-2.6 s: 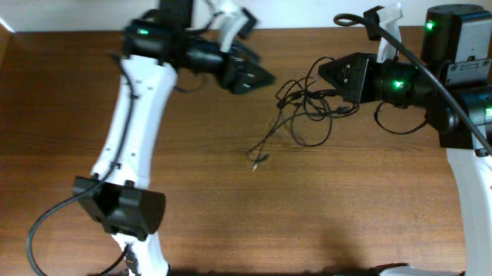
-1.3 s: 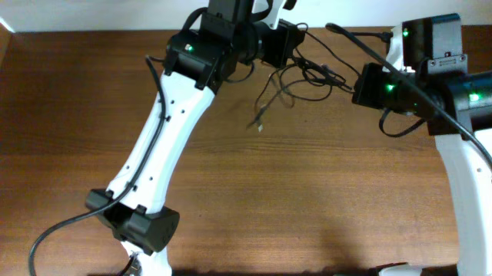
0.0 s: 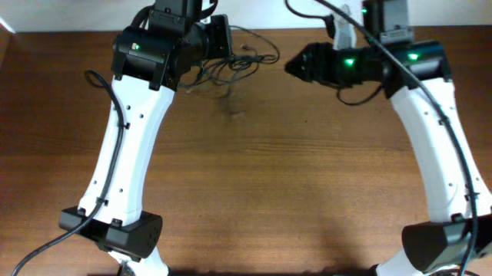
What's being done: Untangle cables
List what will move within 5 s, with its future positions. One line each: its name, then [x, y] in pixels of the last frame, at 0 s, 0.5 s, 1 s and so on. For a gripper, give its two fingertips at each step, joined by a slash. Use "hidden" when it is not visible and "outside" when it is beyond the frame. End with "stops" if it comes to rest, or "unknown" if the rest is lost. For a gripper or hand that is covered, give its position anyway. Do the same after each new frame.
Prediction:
tangled black cables: [232, 66] [230, 85] [231, 100] [242, 95] [237, 86] [236, 95] [246, 97] [251, 99] [254, 102] [259, 114] [276, 113]
robot's left gripper: [221, 37]/[221, 37] [223, 45]/[224, 45] [231, 48]/[231, 48] [220, 46]/[221, 46] [210, 62]/[210, 62] [210, 64]/[211, 64] [238, 51]/[238, 51] [242, 53]/[242, 53] [243, 54]/[243, 54] [227, 55]/[238, 55] [232, 66]/[247, 66]
robot's right gripper: [284, 65]/[301, 70] [242, 65]/[257, 72] [238, 60]/[249, 66] [249, 72]/[249, 72] [326, 48]/[326, 48] [327, 65]/[338, 70] [265, 83]/[282, 84] [259, 95]/[268, 87] [254, 99]/[259, 94] [257, 96]/[257, 96] [275, 80]/[275, 80]

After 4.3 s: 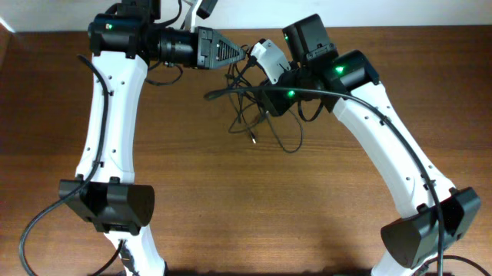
tangled black cables: [255, 103] [265, 129] [293, 88] [297, 87] [301, 87] [296, 116] [291, 146] [280, 147] stops
robot's left gripper: [241, 54]/[245, 53] [215, 59]/[230, 58] [266, 66]/[273, 72] [291, 69]/[294, 77] [303, 48]/[308, 55] [282, 50]/[294, 50] [200, 52]/[217, 50] [224, 88]/[233, 89] [239, 148]/[242, 148] [243, 154]/[252, 154] [244, 162]/[250, 161]
robot's right gripper: [256, 96]/[256, 96] [265, 103]/[265, 103] [301, 49]/[301, 49] [302, 50]/[302, 50] [301, 51]/[301, 51] [331, 72]/[331, 72] [253, 125]/[285, 121] [307, 106]/[343, 112] [312, 106]/[348, 112] stops

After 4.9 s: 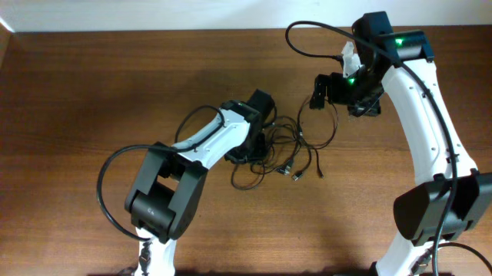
tangled black cables: [280, 146] [281, 146] [290, 135] [286, 101] [278, 85] [242, 67] [238, 65] [250, 74] [257, 77] [355, 123] [333, 123]
robot's left gripper: [244, 161]/[251, 160] [247, 159]/[254, 159] [265, 112]/[265, 112] [260, 79]/[260, 79] [264, 60]/[264, 60] [162, 41]/[162, 41] [210, 46]/[210, 46] [235, 47]/[235, 47] [184, 48]/[184, 48] [176, 57]/[195, 54] [286, 96]/[300, 103]
robot's right gripper: [312, 106]/[348, 112] [312, 106]/[348, 112] [298, 99]/[331, 105] [262, 80]/[294, 88] [272, 73]/[305, 86] [340, 84]/[371, 99] [269, 77]/[289, 81] [246, 84]/[259, 88] [288, 75]/[288, 75] [323, 73]/[323, 73] [321, 74]/[321, 74]

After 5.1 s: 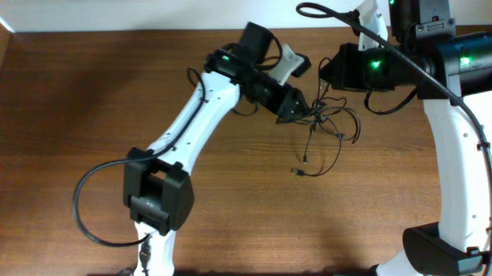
tangled black cables: [328, 123] [317, 103] [263, 98] [209, 93] [218, 99] [245, 97] [253, 98] [255, 103] [257, 108] [265, 109] [275, 109]
robot's left gripper: [297, 105]/[309, 112] [284, 95]/[284, 95] [177, 40]/[177, 40] [132, 46]/[132, 46] [204, 36]/[204, 36] [220, 31]/[220, 31] [225, 43]/[225, 43] [100, 71]/[107, 67] [188, 70]/[207, 68] [264, 85]/[273, 87] [267, 93]/[267, 93]
robot's right gripper: [321, 74]/[321, 74] [338, 83]/[338, 83] [395, 104]/[395, 104] [388, 96]/[396, 99] [281, 84]/[315, 79] [242, 72]/[276, 75] [267, 82]/[268, 82] [346, 97]/[346, 97] [279, 97]/[279, 97] [270, 83]/[270, 83] [287, 65]/[300, 73]

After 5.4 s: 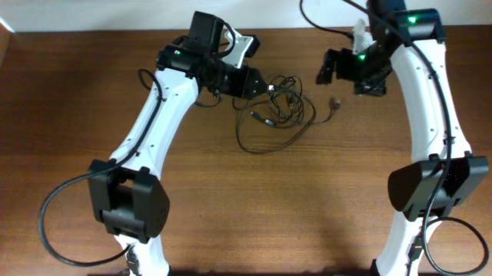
tangled black cables: [282, 110] [282, 110] [275, 117] [260, 111] [243, 101] [227, 90] [236, 72] [228, 81] [207, 107] [191, 128] [192, 128]
robot's left gripper: [255, 86]/[269, 89] [279, 92]/[292, 97] [275, 110]/[275, 110] [255, 78]/[255, 78] [242, 51]/[242, 51] [230, 55]/[230, 55] [237, 33]/[237, 33] [228, 6]/[228, 6] [205, 68]/[205, 68] [169, 86]/[179, 84] [192, 125]/[204, 123]
robot's right gripper: [323, 80]/[358, 91] [347, 92]/[383, 106] [345, 92]/[380, 104] [264, 77]/[289, 81] [275, 71]/[304, 81] [257, 56]/[274, 64] [243, 65]/[264, 73] [264, 65]/[287, 79] [307, 84]/[333, 94] [305, 89]/[330, 94] [311, 86]/[337, 93]

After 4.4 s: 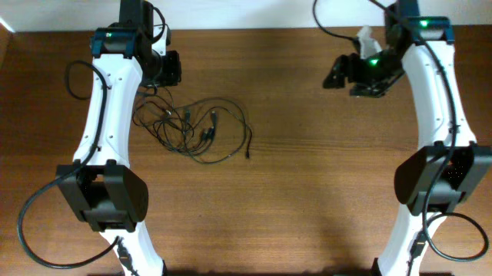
tangled black cables: [191, 128] [192, 128] [193, 128] [201, 120] [230, 98] [238, 87] [225, 106] [281, 119] [291, 117] [271, 113] [247, 88]
robot's left gripper: [169, 79]/[177, 78] [186, 124]/[200, 121] [171, 109]/[192, 105] [187, 120]/[187, 120] [222, 33]/[222, 33] [243, 2]/[243, 2] outside outside outside [204, 54]/[204, 54] outside
robot's right gripper: [323, 86]/[347, 93] [311, 86]/[337, 92] [311, 86]/[337, 93] [311, 86]/[337, 93] [260, 80]/[277, 86] [242, 46]/[259, 58] [234, 86]/[259, 97] [283, 99]/[306, 105] [303, 106]/[334, 108] [312, 102]/[336, 110] [300, 94]/[328, 104]

